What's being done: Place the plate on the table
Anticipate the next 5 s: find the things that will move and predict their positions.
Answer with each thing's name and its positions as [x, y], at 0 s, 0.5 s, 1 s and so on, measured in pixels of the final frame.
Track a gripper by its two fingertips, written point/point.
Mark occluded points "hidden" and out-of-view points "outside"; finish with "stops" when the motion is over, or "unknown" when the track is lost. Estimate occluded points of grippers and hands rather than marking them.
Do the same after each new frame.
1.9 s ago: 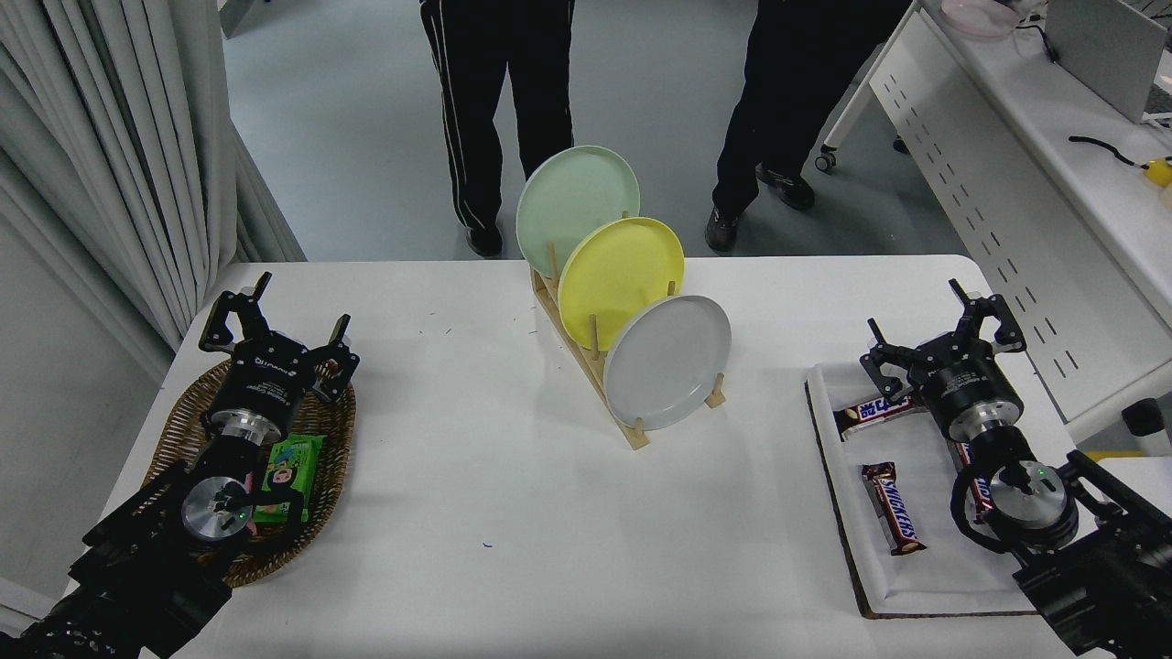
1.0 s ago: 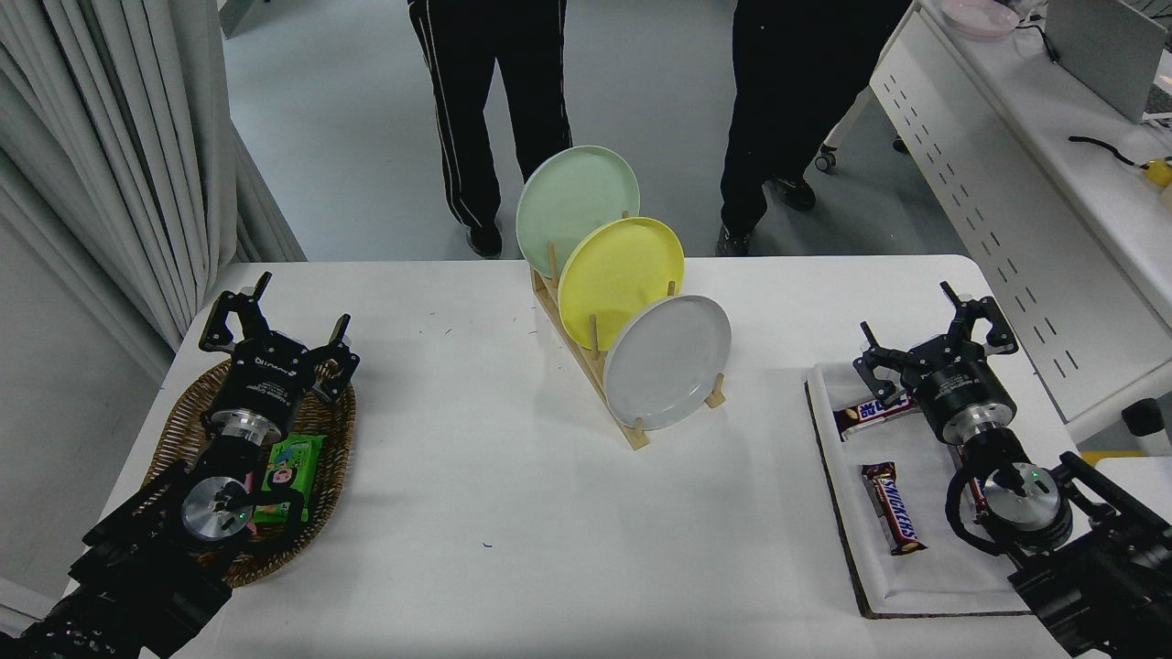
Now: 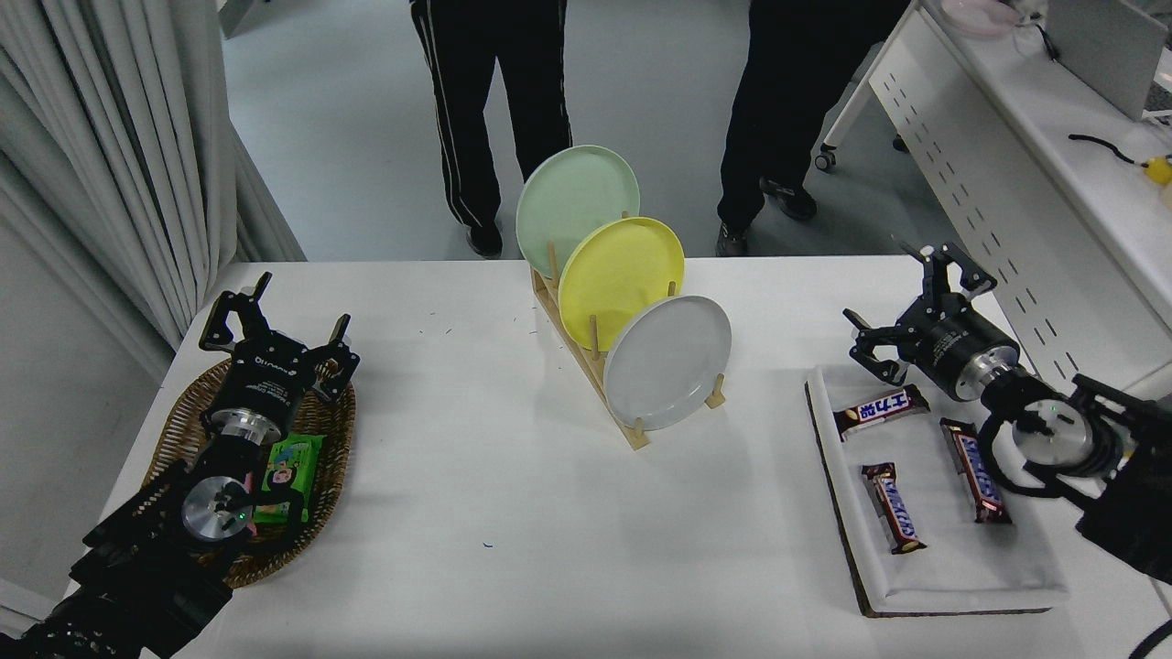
robot's right gripper: [912, 246]/[858, 305] [879, 221]/[858, 299] [765, 251]/[775, 325] [708, 252]/[721, 325] [671, 256]/[684, 328] [669, 239]/[681, 303] [672, 243]/[683, 297] [671, 259]/[678, 301] [667, 282]/[669, 306] [671, 282]/[673, 302] [673, 280]/[675, 295]

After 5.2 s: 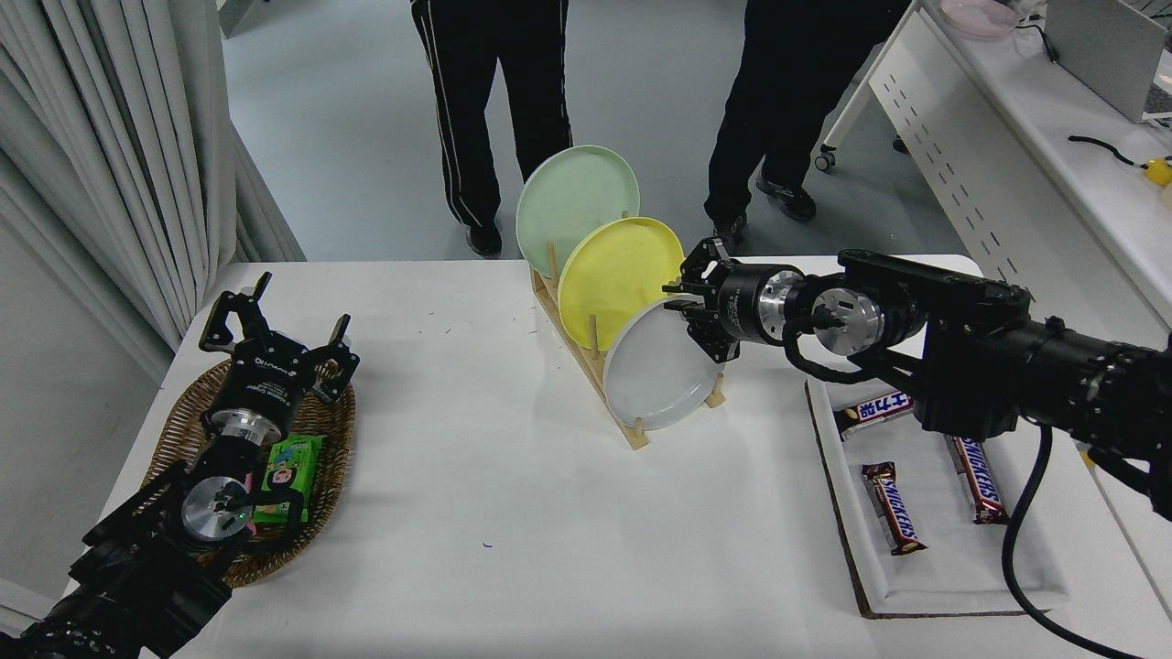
grey plate: [667, 362] [667, 361] [669, 361] [663, 351] [643, 323] [621, 284] [600, 307] [586, 444] [569, 522] [556, 539] [549, 554]
robot's right gripper: [674, 280]/[675, 293] [680, 280]/[680, 284] [683, 283]/[683, 283] [682, 282]/[682, 282] [658, 236]/[658, 236] [647, 173]/[647, 173] [651, 212]/[651, 212] [638, 362]/[638, 362] [624, 455]/[624, 455] [626, 479]/[626, 479] [614, 504]/[614, 504]

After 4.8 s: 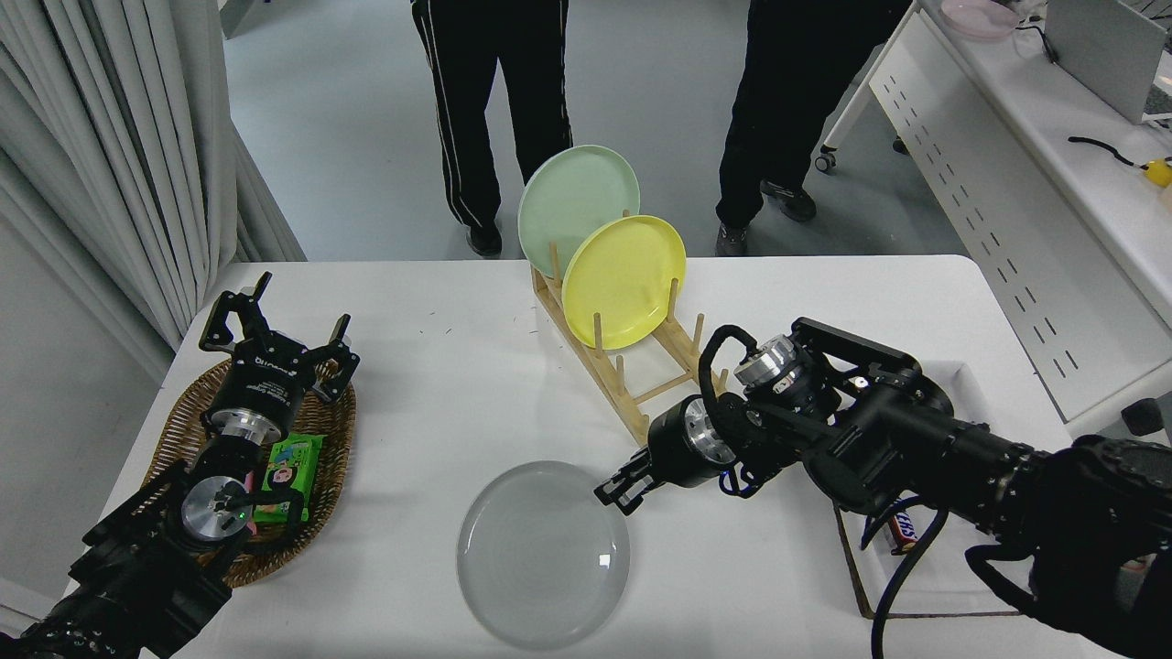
grey plate: [544, 555] [558, 553] [562, 557] [564, 560] [566, 560] stops
robot's right gripper: [613, 500]/[613, 500] [625, 505]/[625, 505] [631, 515]/[631, 515] [634, 521]/[634, 521] [634, 519]/[634, 519] [635, 519]/[635, 519] [636, 521]/[636, 521] [643, 520]/[643, 520] [673, 495]/[628, 536] [668, 494]/[624, 537] [616, 468]/[576, 518]

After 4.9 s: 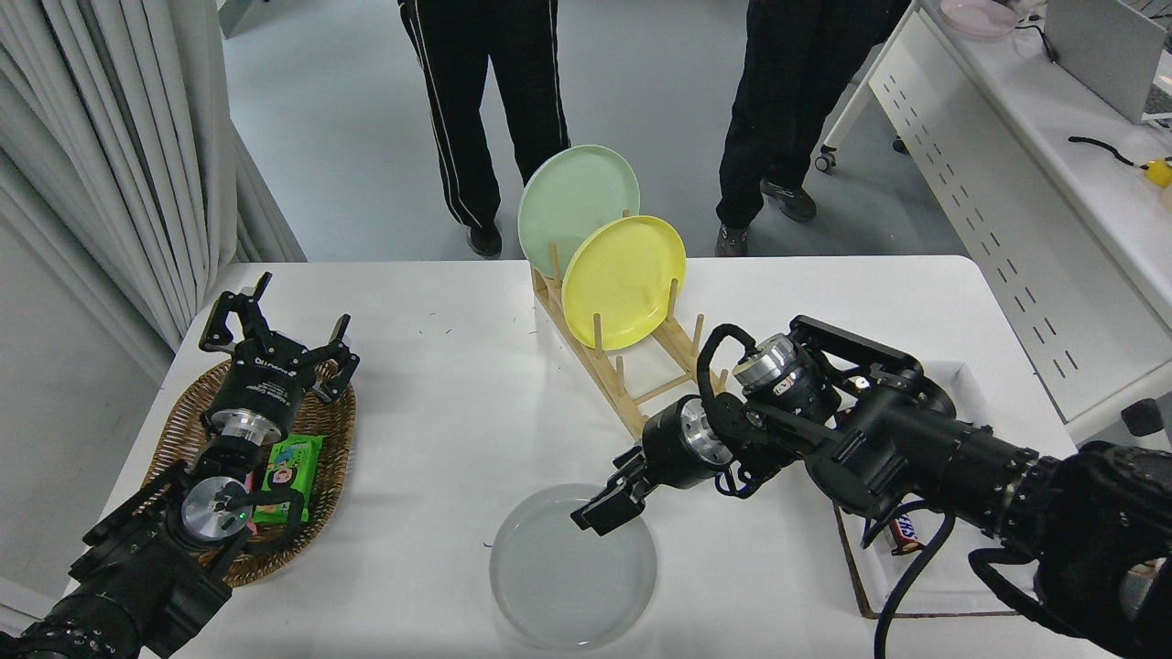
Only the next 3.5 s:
robot's right gripper: [627, 477]/[586, 524] [627, 395]/[591, 452] [655, 232]/[622, 304] [781, 69]/[718, 137] [891, 95]/[815, 147] [918, 197]/[845, 239] [885, 255]/[820, 297] unknown

